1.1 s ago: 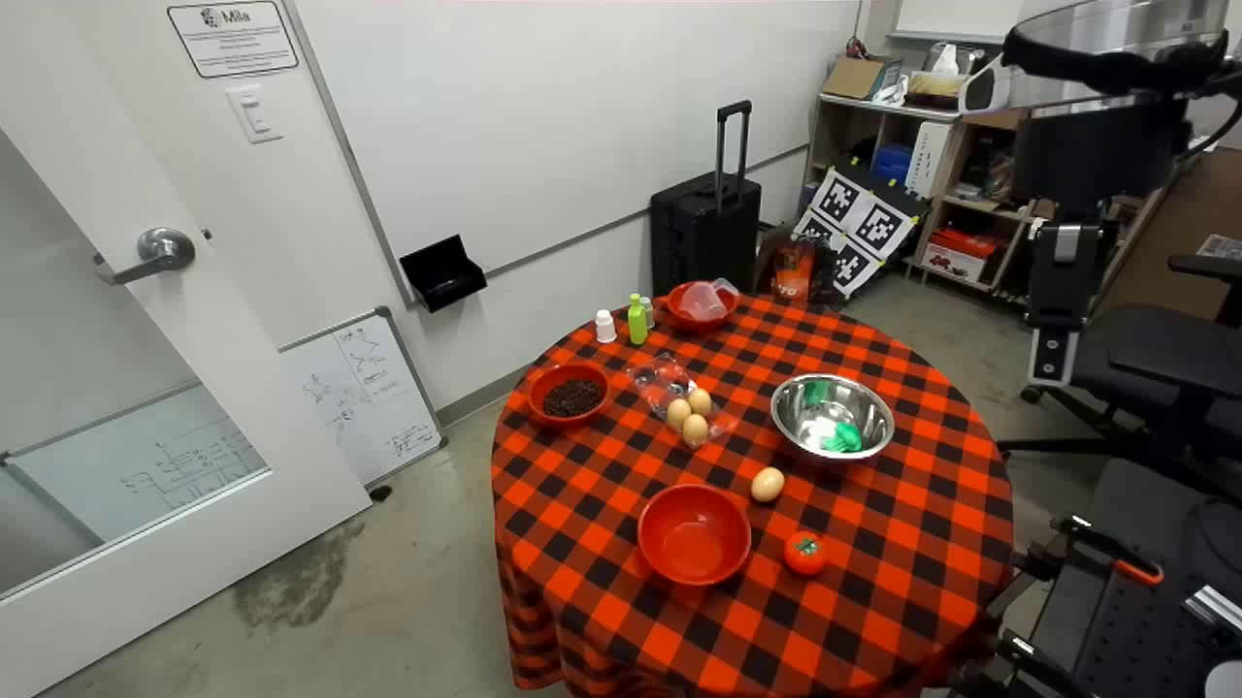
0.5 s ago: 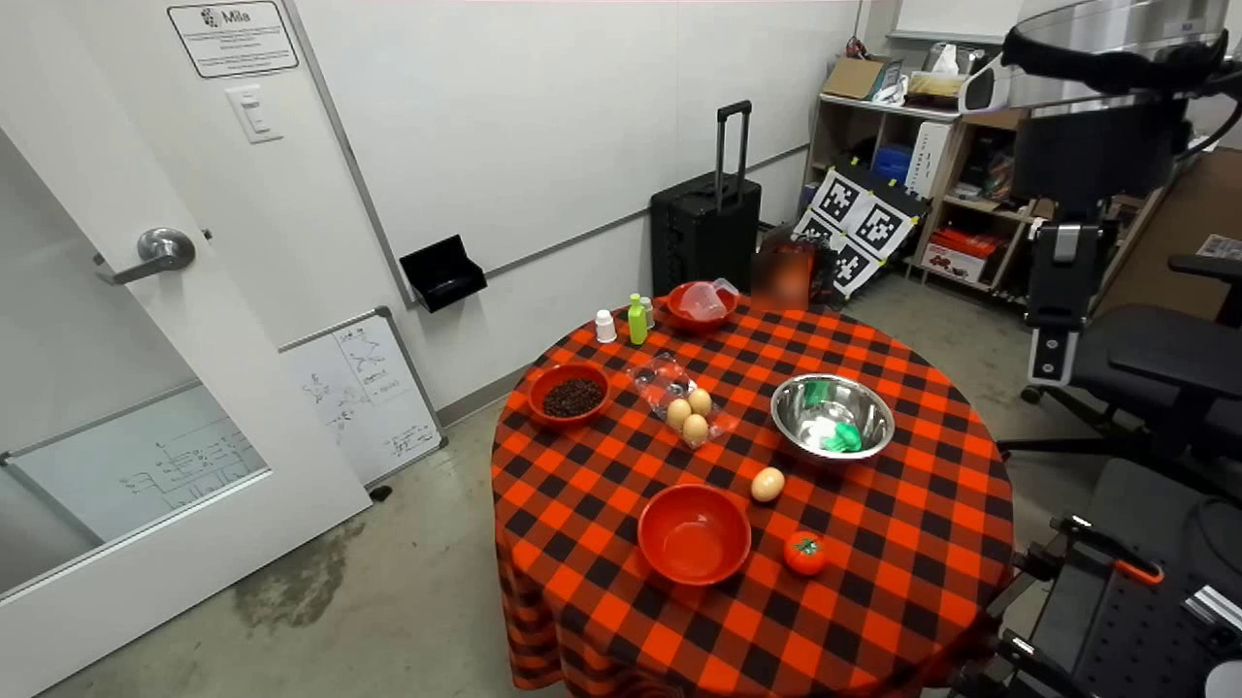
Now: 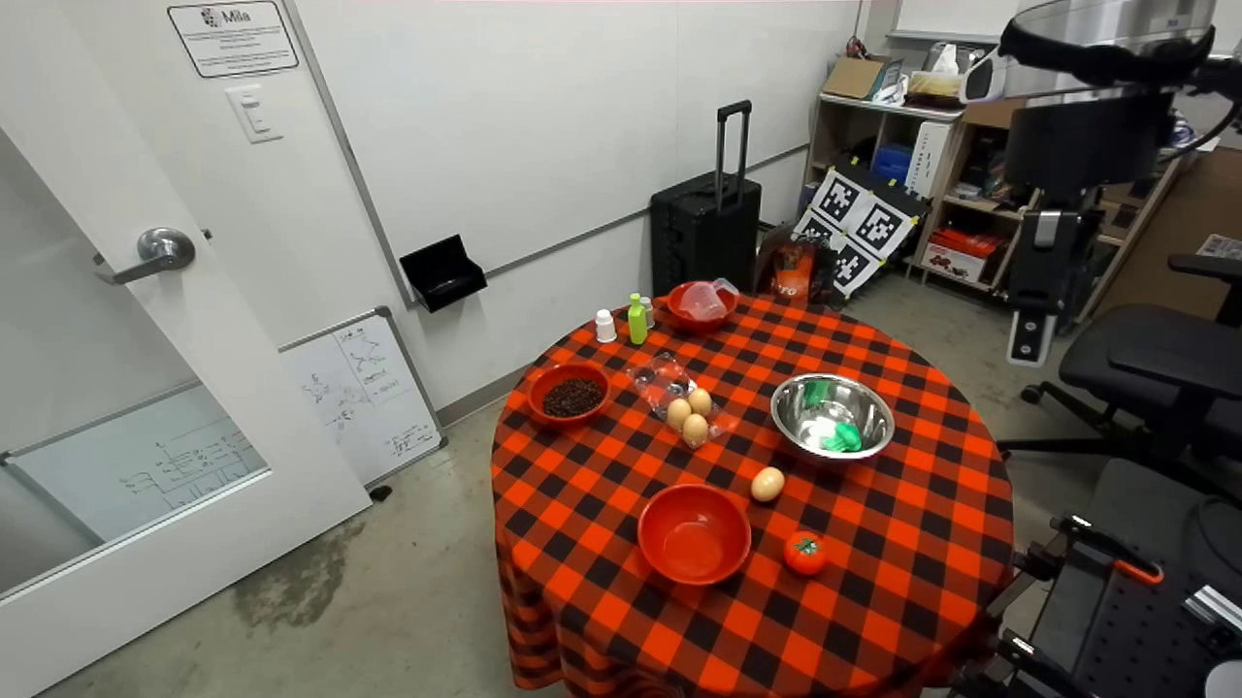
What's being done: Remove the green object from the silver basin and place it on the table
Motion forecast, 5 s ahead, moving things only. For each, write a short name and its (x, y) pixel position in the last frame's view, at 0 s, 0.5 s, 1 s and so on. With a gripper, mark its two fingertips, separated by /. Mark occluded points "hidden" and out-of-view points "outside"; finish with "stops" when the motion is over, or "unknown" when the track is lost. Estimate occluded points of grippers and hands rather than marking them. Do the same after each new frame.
gripper: (1047, 321)/(1023, 357) (966, 291)/(917, 304) (905, 315)/(851, 324) (893, 353)/(836, 363) (898, 390)/(840, 397) (887, 411)/(829, 411) (888, 412)/(830, 412) (889, 408)/(833, 406) (881, 408)/(827, 406) (878, 427)/(825, 425) (874, 434)/(822, 432)

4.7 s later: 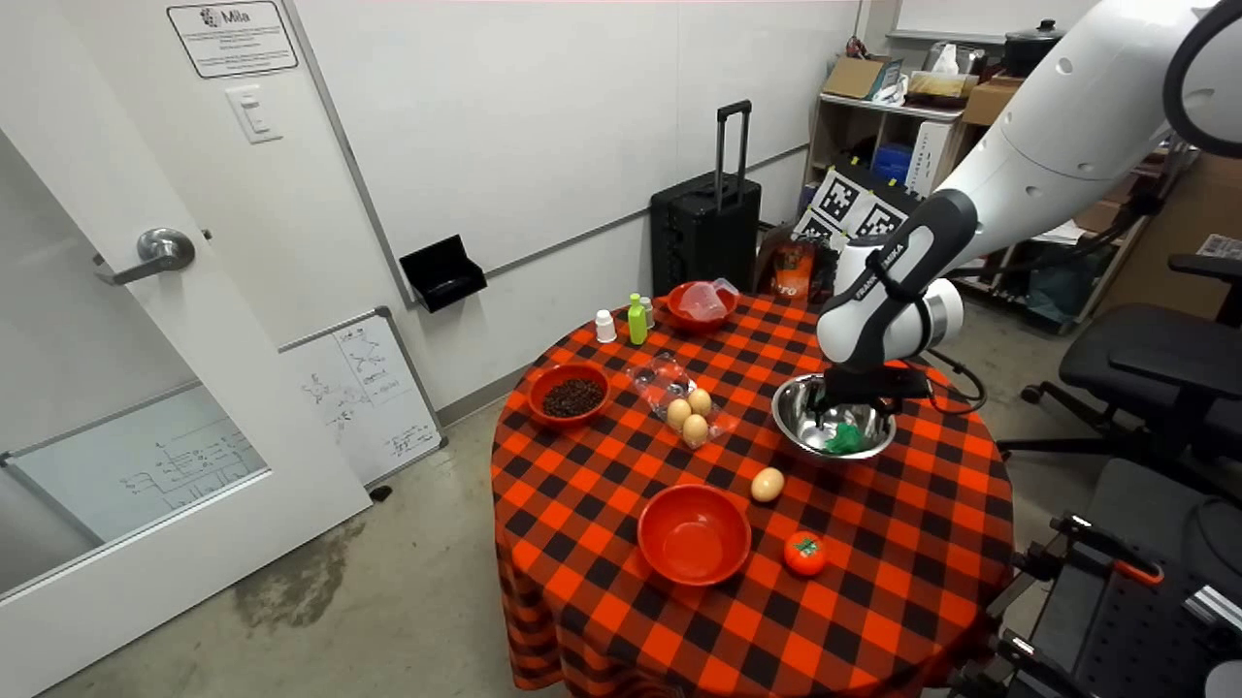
green toy broccoli: (842, 438) (842, 438) (841, 438) (839, 429) (842, 413) (858, 460) (870, 501) (848, 510) (835, 511) stops
gripper: (876, 430)/(823, 428) (871, 436)/(823, 434) (857, 436)/(831, 435) (856, 430)/(830, 429) (861, 406)/(834, 404) (872, 451)/(843, 454) (890, 493)/(862, 499) (863, 500)/(837, 508) (842, 499)/(816, 507) (853, 490)/(805, 503) (853, 478)/(799, 489)

